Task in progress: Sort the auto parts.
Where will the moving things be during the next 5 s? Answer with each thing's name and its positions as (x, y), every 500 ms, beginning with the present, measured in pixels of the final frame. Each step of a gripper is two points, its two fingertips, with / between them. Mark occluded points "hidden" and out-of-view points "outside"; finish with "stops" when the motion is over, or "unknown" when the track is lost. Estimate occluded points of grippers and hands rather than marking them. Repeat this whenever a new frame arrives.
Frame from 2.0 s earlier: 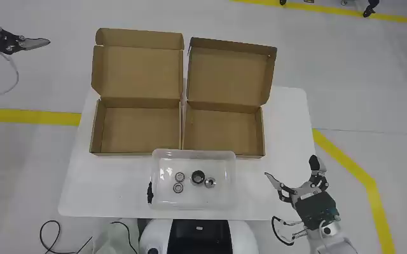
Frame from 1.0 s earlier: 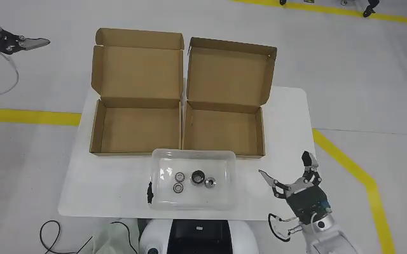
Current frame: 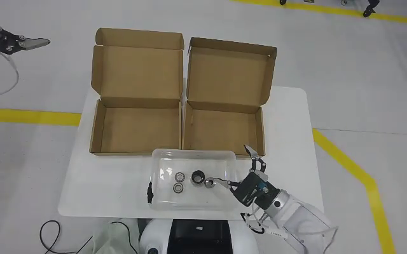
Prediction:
right gripper: (213, 178)/(244, 145) (213, 178)/(244, 145) (211, 179)/(241, 145) (199, 183)/(222, 146) (196, 184)/(214, 149) (193, 183)/(207, 149) (193, 184)/(201, 156) (193, 187)/(199, 160) (193, 189)/(198, 162) (194, 187)/(198, 165) (194, 180)/(199, 166)

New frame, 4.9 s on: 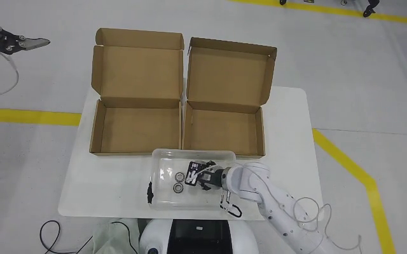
large dark metal cylindrical bearing: hidden hidden hidden (192, 111) (199, 95) (200, 95) (206, 108) (209, 116) (208, 119) (209, 122) (205, 128)
right gripper: (195, 184)/(199, 171) (191, 165)/(198, 147) (187, 145)/(198, 122) (185, 124)/(198, 95) (188, 110)/(208, 76) (190, 110)/(209, 76) (197, 118)/(213, 93) (201, 123)/(215, 104) (202, 125)/(214, 107) (204, 128)/(215, 111) (200, 132)/(210, 118)

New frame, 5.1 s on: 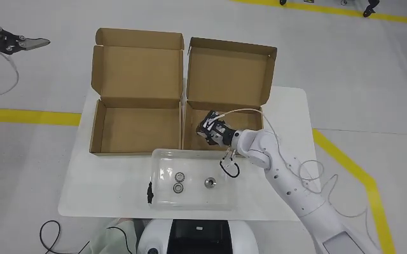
small silver cylindrical bearing: (210, 182) (210, 182) (210, 182) (210, 182) hidden hidden hidden hidden hidden (194, 173) (194, 160)
right gripper: (199, 133)/(209, 120) (199, 134)/(209, 122) (197, 136)/(210, 121) (191, 133)/(208, 112) (189, 167)/(199, 140) (198, 186)/(206, 157) (202, 194)/(209, 168) (203, 194)/(208, 173) (205, 189)/(209, 177) (197, 182)/(198, 167) (192, 167)/(195, 151)

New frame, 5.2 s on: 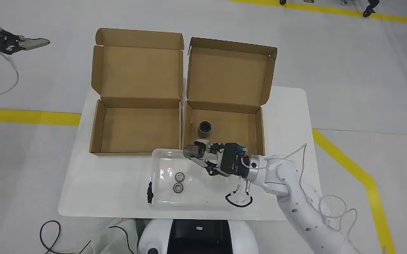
small silver cylindrical bearing: (193, 151) (200, 142) (207, 134) (214, 125) (221, 128) (221, 130) (221, 133) hidden hidden (219, 134) (219, 134)
right gripper: (190, 159)/(195, 142) (197, 149)/(203, 134) (204, 140)/(211, 125) (211, 131)/(219, 116) (217, 132)/(226, 119) (218, 135)/(226, 123) (217, 137)/(225, 128) (211, 140)/(225, 125) (205, 140)/(223, 118) (190, 159)/(208, 124) (185, 168)/(202, 130)

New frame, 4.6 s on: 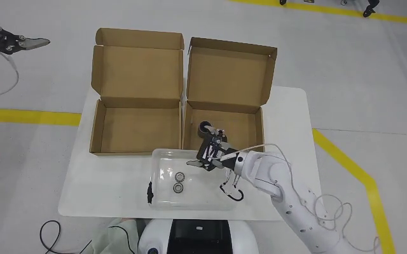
silver tapered roller bearing: (180, 177) (180, 177) (180, 177) (180, 177) hidden hidden hidden hidden hidden hidden (177, 166)
right gripper: (187, 163)/(205, 126) (184, 169)/(202, 131) (183, 172)/(199, 135) (179, 178)/(193, 143) (173, 188)/(180, 157) (174, 189)/(180, 162) (177, 186)/(184, 164) (177, 185)/(184, 164) (177, 183)/(181, 169) (177, 181)/(180, 170) (175, 173)/(178, 163)

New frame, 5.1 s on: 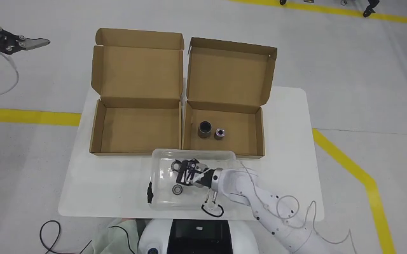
silver tapered roller bearing: (177, 166) (172, 155) (172, 135) (168, 122) (162, 113) (160, 114) (171, 121) (170, 125) hidden hidden hidden
right gripper: (175, 171)/(177, 161) (170, 161)/(175, 148) (169, 142)/(175, 127) (164, 130)/(170, 113) (159, 122)/(166, 103) (156, 123)/(163, 104) (168, 127)/(174, 112) (167, 130)/(171, 117) (158, 135)/(162, 124) (156, 133)/(161, 123) (152, 133)/(158, 121)

